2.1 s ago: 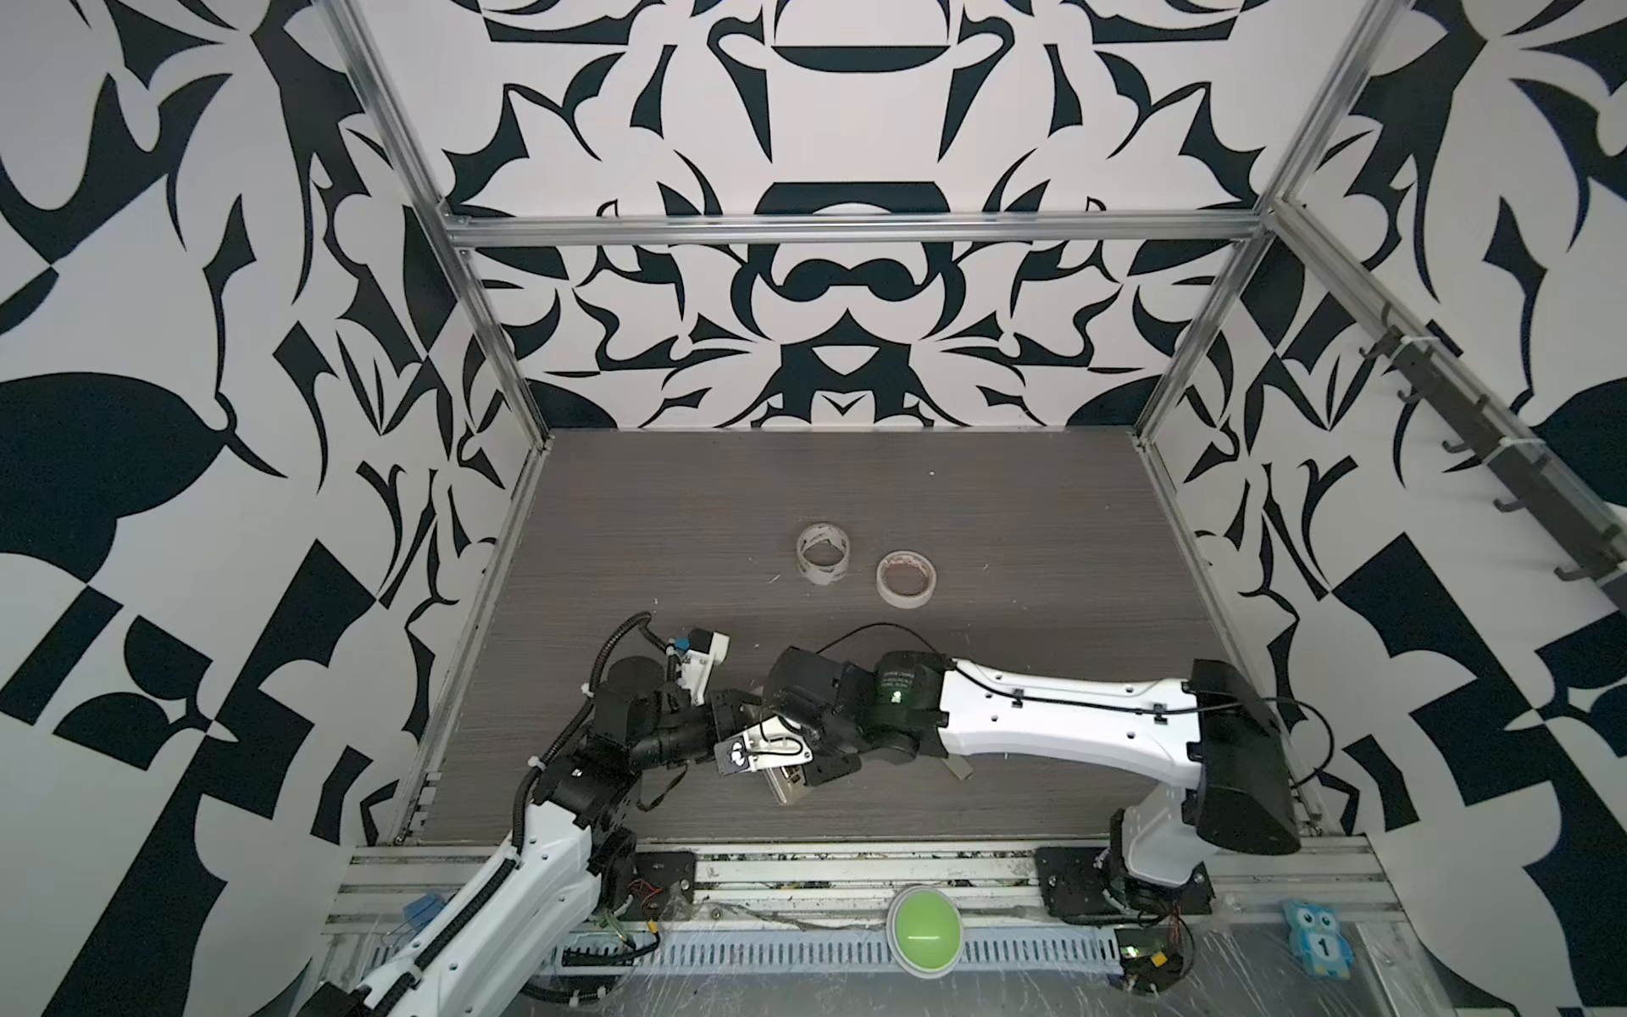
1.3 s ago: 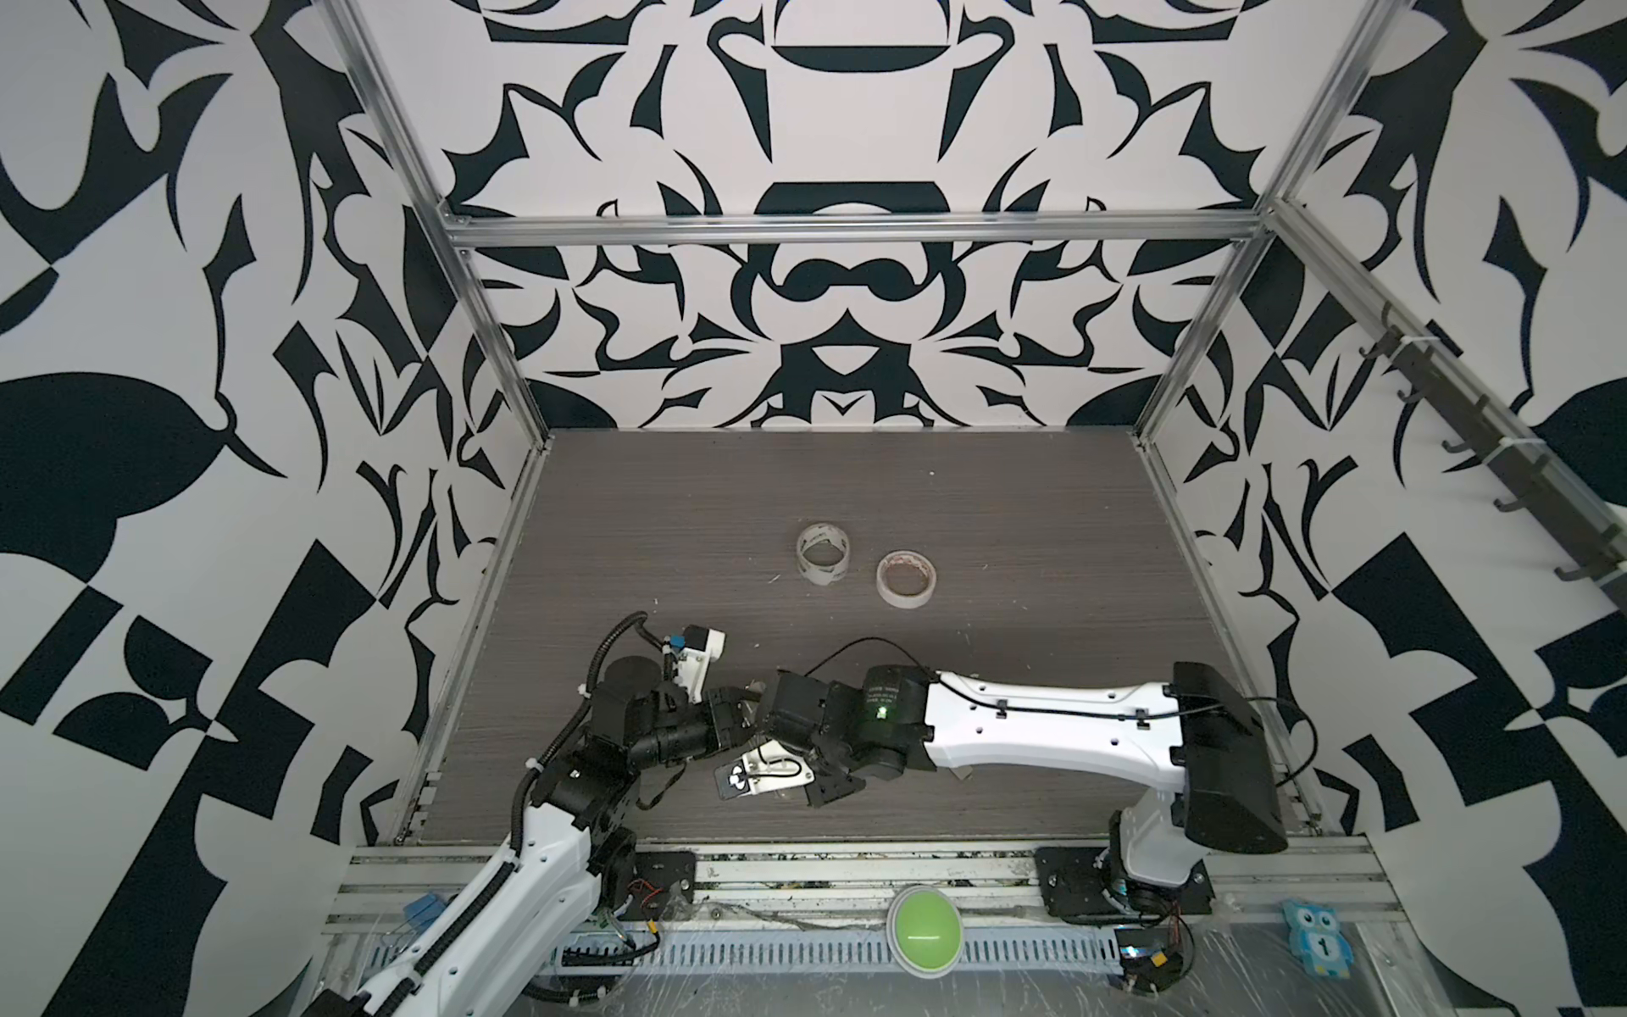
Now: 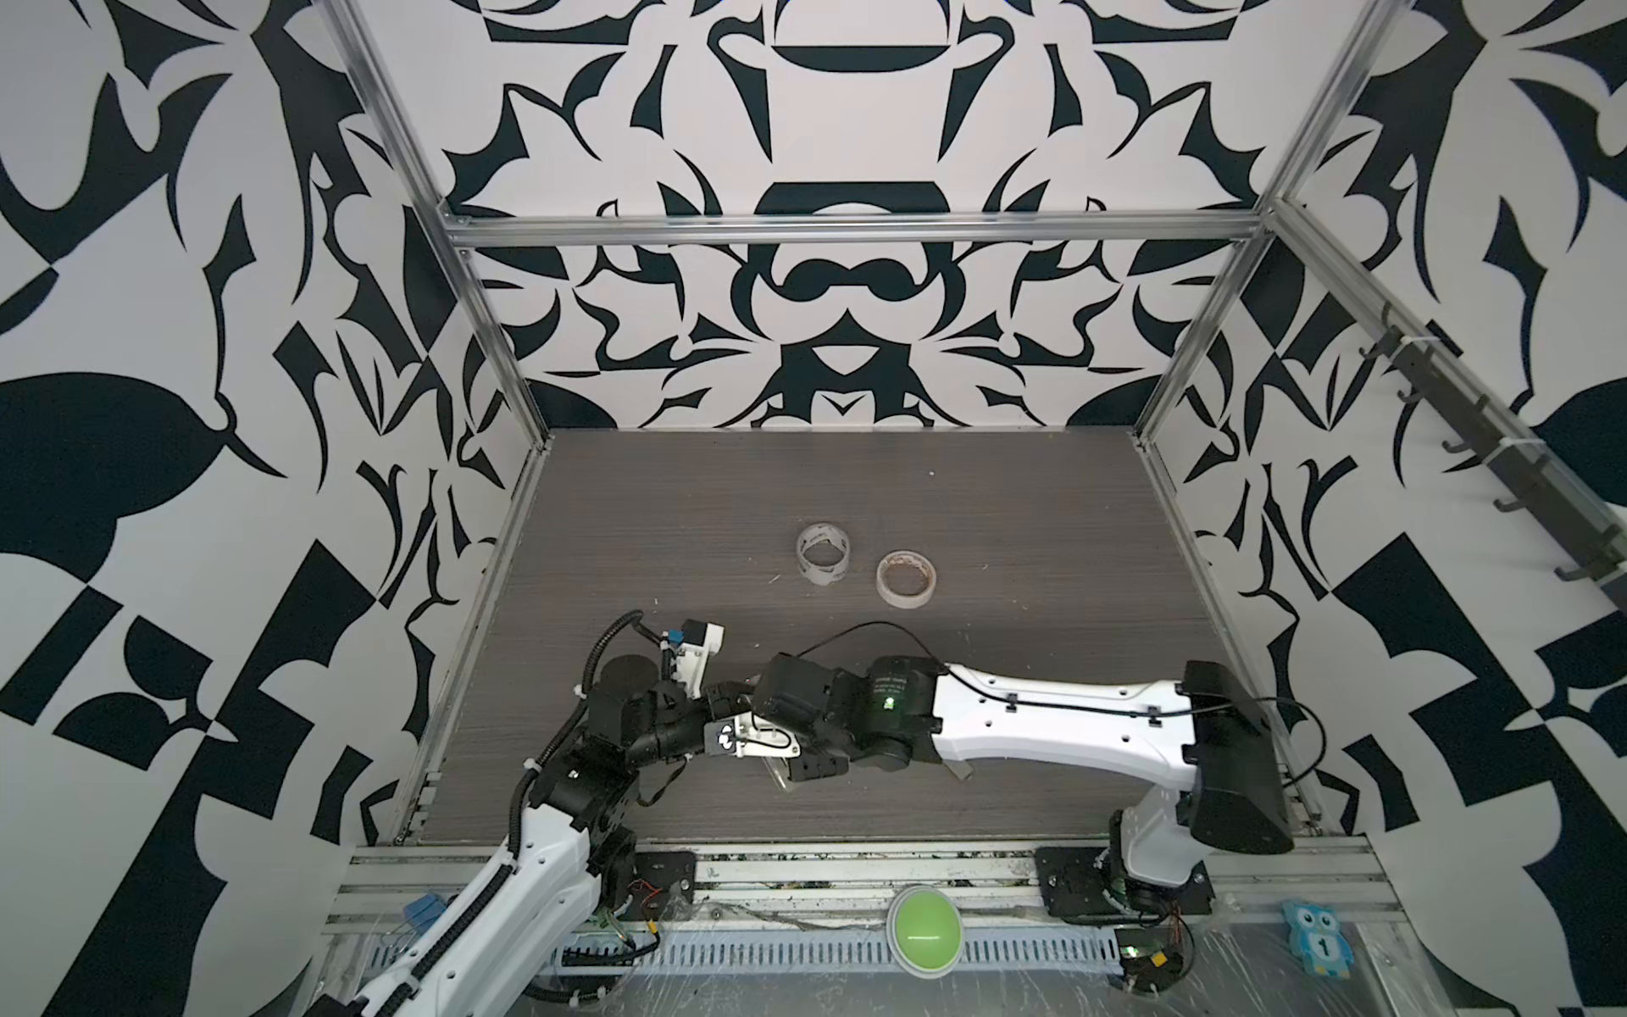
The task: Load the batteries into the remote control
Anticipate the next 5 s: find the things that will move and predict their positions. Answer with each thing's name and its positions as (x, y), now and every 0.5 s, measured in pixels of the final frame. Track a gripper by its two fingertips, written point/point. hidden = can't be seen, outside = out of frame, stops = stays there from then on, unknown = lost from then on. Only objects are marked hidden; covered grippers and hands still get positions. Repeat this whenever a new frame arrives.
white remote control: (770, 735) (775, 719) (779, 706) (782, 700) (785, 697) (787, 690) (788, 689) (788, 689) (786, 688) (780, 685) (773, 680)
robot's left gripper: (777, 702)/(783, 699) (774, 687)/(781, 685) (775, 675)/(782, 673) (778, 666)/(784, 665) (782, 662)/(787, 661) (782, 661)/(786, 660) (783, 656)/(787, 656) (782, 657)/(785, 656) (783, 656)/(786, 655) (777, 653)/(781, 651) (760, 643)/(766, 640)
robot's right gripper: (781, 726)/(781, 721) (814, 727)/(818, 691) (913, 680)/(941, 642) (932, 724)/(968, 679) (929, 744)/(972, 704) (934, 770)/(981, 741) (938, 778)/(977, 755) (944, 777)/(972, 761) (950, 774)/(967, 765) (939, 767)/(952, 757) (848, 698)/(859, 684)

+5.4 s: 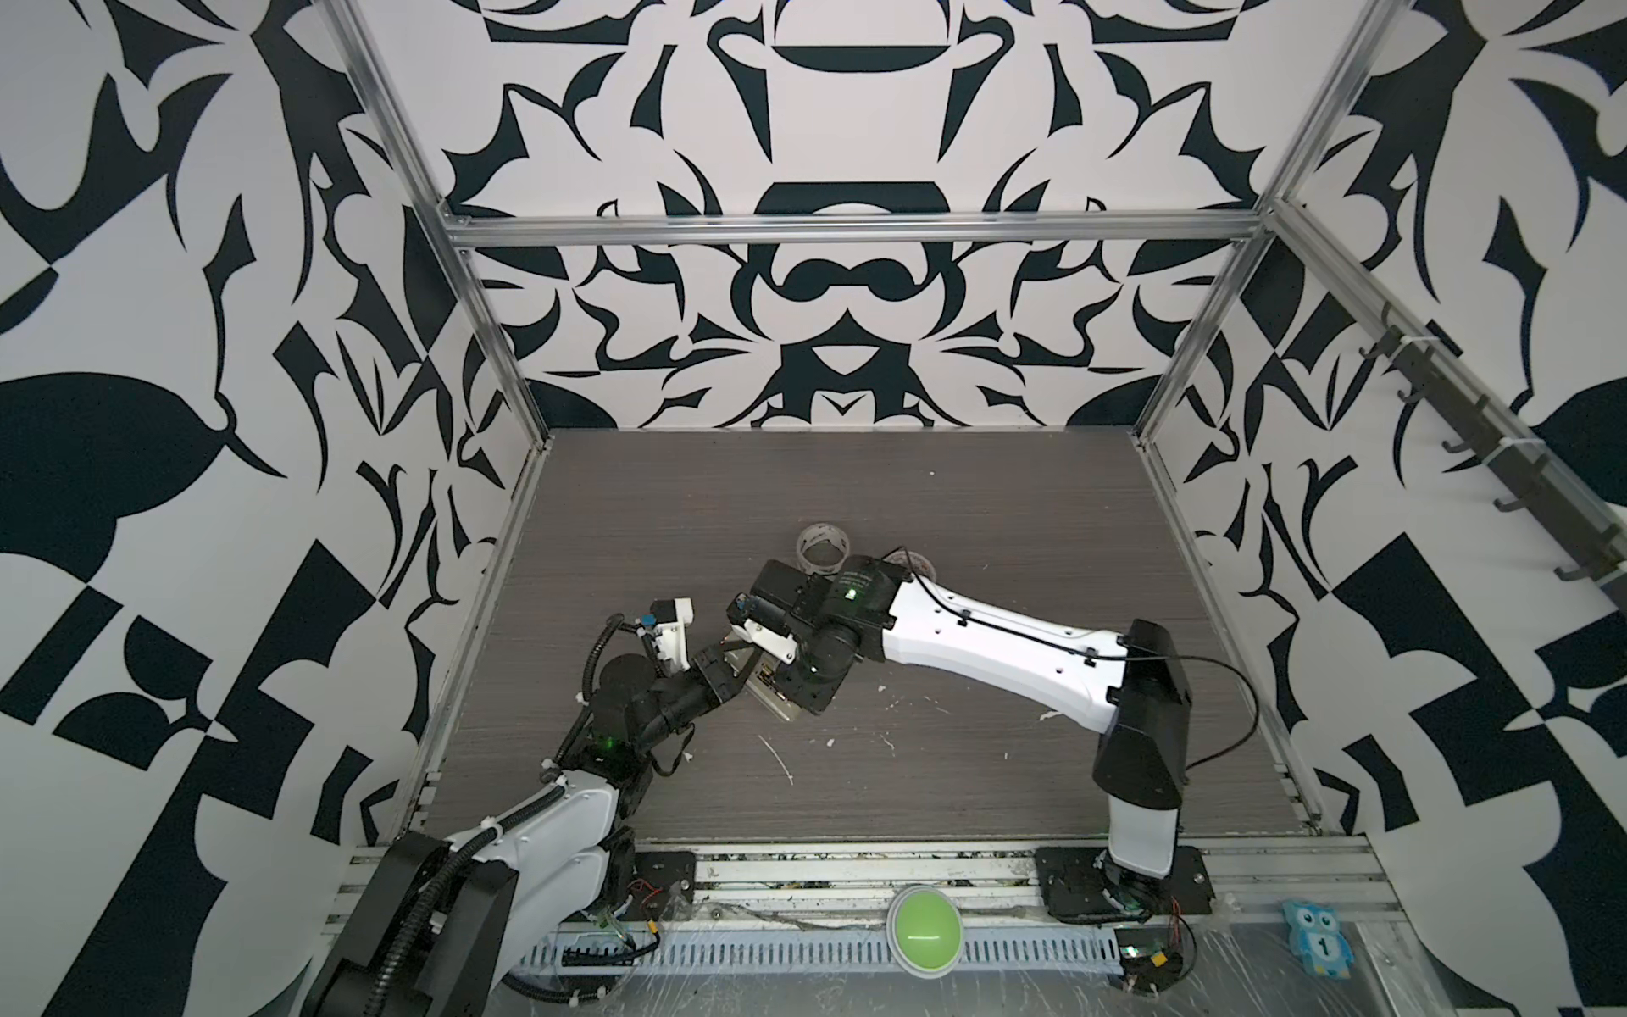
robot's right gripper: (799, 688)/(809, 673) (793, 694)/(802, 679) (784, 698)/(794, 683) (779, 697)/(789, 682) (775, 695)/(785, 680) (773, 695)/(783, 681) (773, 694)/(783, 679) (772, 695)/(785, 676) (764, 697)/(785, 667) (753, 678)/(782, 637) (775, 689)/(802, 650)

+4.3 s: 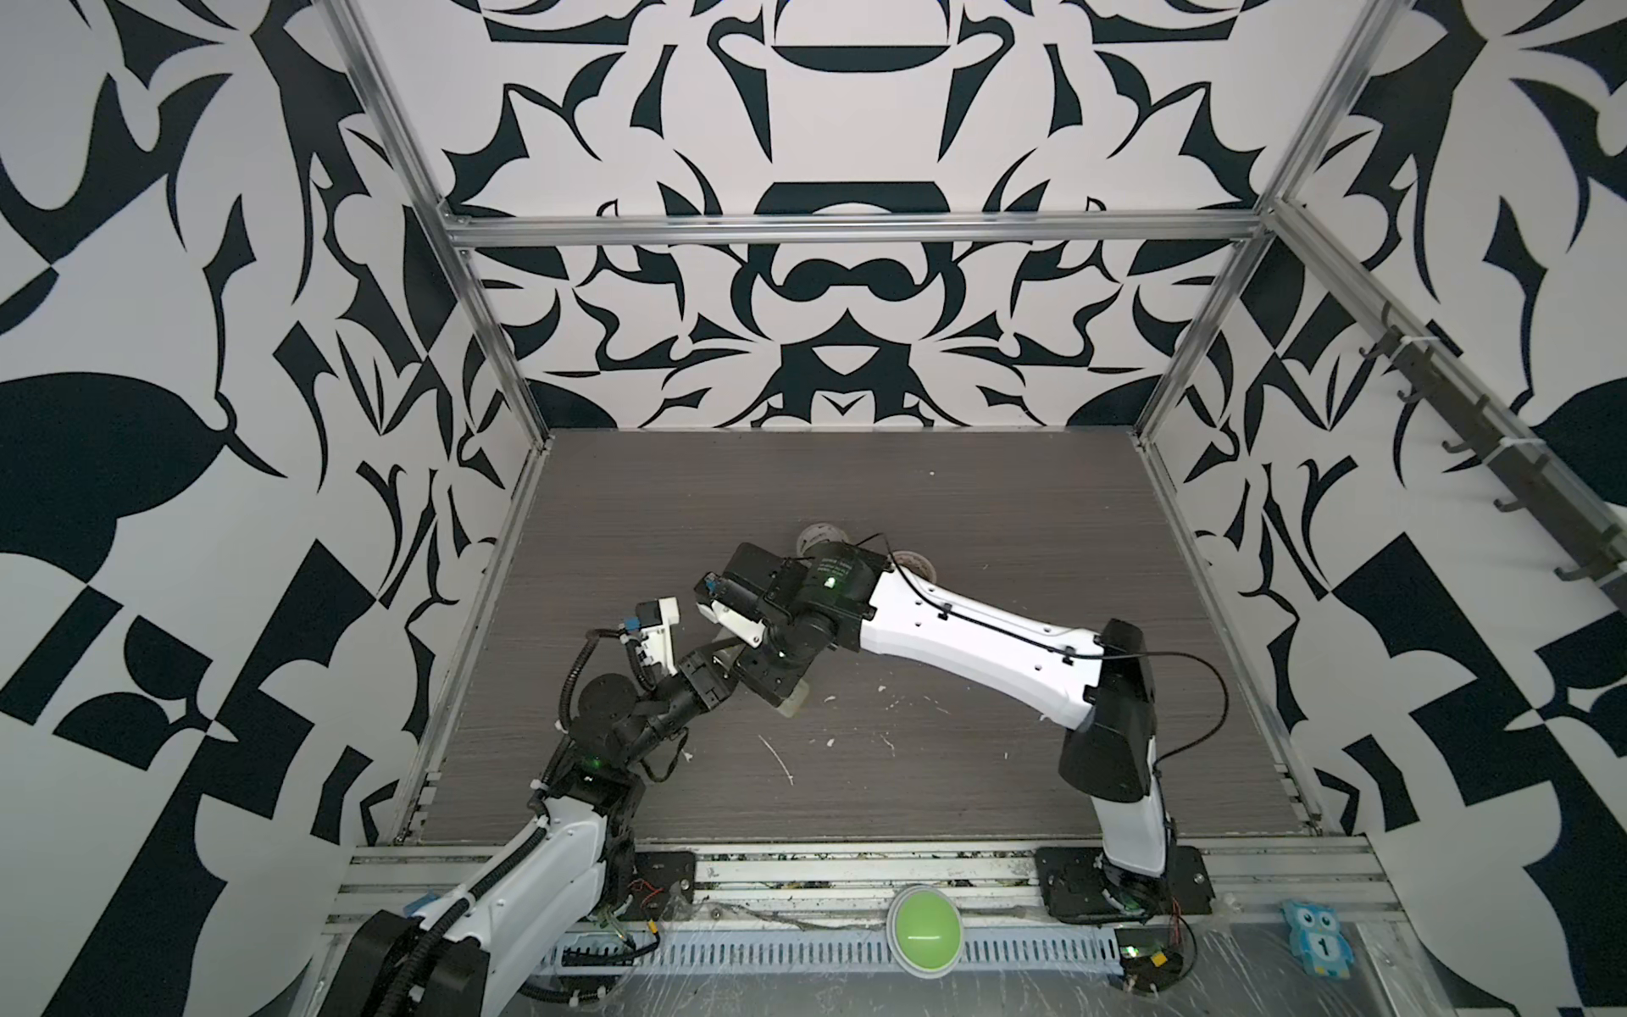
white remote control: (763, 671) (760, 671) (760, 671) (760, 671) (760, 671) (760, 671) (759, 671) (758, 671) (759, 668) (772, 634) (757, 619)
small beige battery cover: (786, 694) (780, 692) (780, 692) (780, 692) (780, 692) hidden hidden hidden hidden (791, 638) hidden
robot's left gripper: (752, 641)/(756, 638) (750, 643)/(755, 641) (750, 643)/(754, 640) (750, 646)/(755, 642) (750, 647)/(754, 642) (748, 644)/(752, 640) (745, 642)/(748, 638) (742, 641)/(746, 635) (742, 640)/(745, 634) (748, 628)/(763, 613) (772, 610)/(785, 619)
robot's right gripper: (750, 688)/(778, 648) (774, 688)/(802, 648) (780, 687)/(806, 651) (781, 687)/(805, 654) (779, 688)/(801, 654) (773, 694)/(806, 638) (757, 707)/(791, 648) (757, 702)/(783, 657) (761, 697)/(779, 665) (783, 672)/(802, 644) (769, 653)/(778, 631)

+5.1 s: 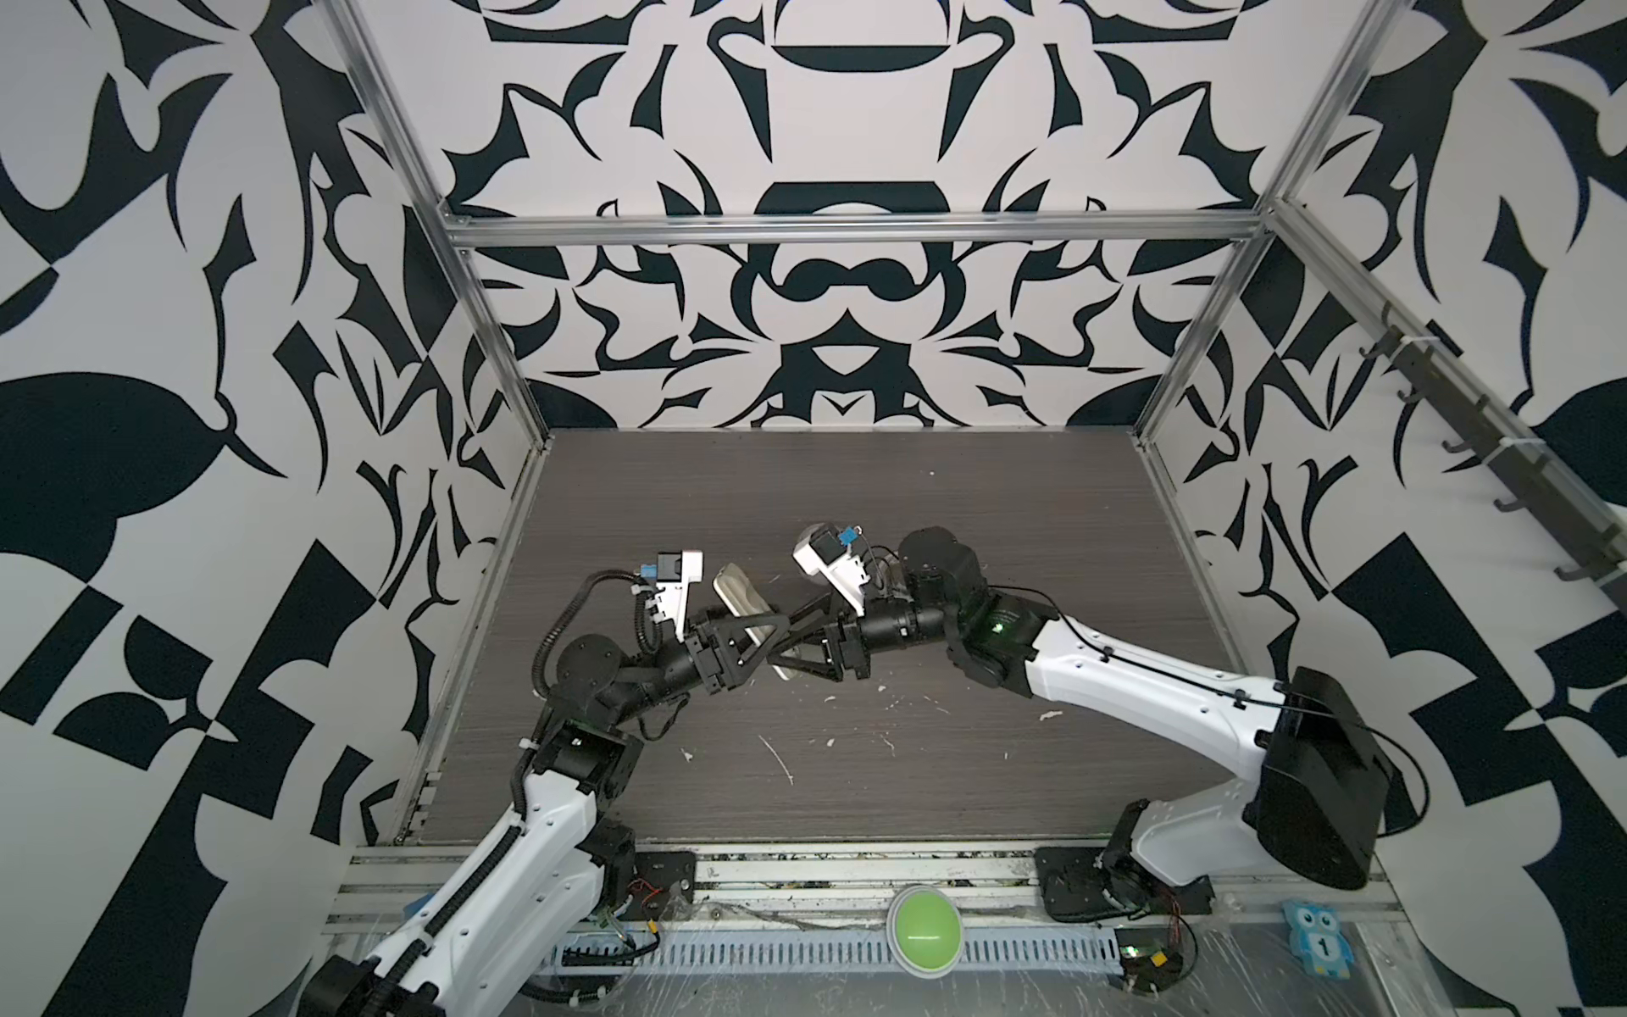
white remote control: (752, 618) (763, 609) (769, 608) (752, 607) (727, 634) (717, 663) (725, 675) (736, 674) stops
robot's left gripper: (779, 609)/(788, 621) (785, 606)/(788, 618) (786, 606)/(790, 617) (763, 601)/(781, 599) (722, 649)/(749, 636) (702, 675)/(734, 662) (711, 680)/(745, 675) (720, 683)/(753, 680) (704, 676)/(769, 669) (601, 613)/(670, 590) (574, 609)/(641, 592)
robot's right gripper: (769, 653)/(776, 632) (781, 639)/(782, 622) (781, 641)/(783, 625) (798, 637)/(820, 600) (853, 637)/(899, 593) (887, 643)/(939, 601) (905, 633)/(961, 595) (918, 617)/(978, 583) (955, 600)/(1022, 576) (1025, 594)/(1097, 588) (1033, 591)/(1102, 592)

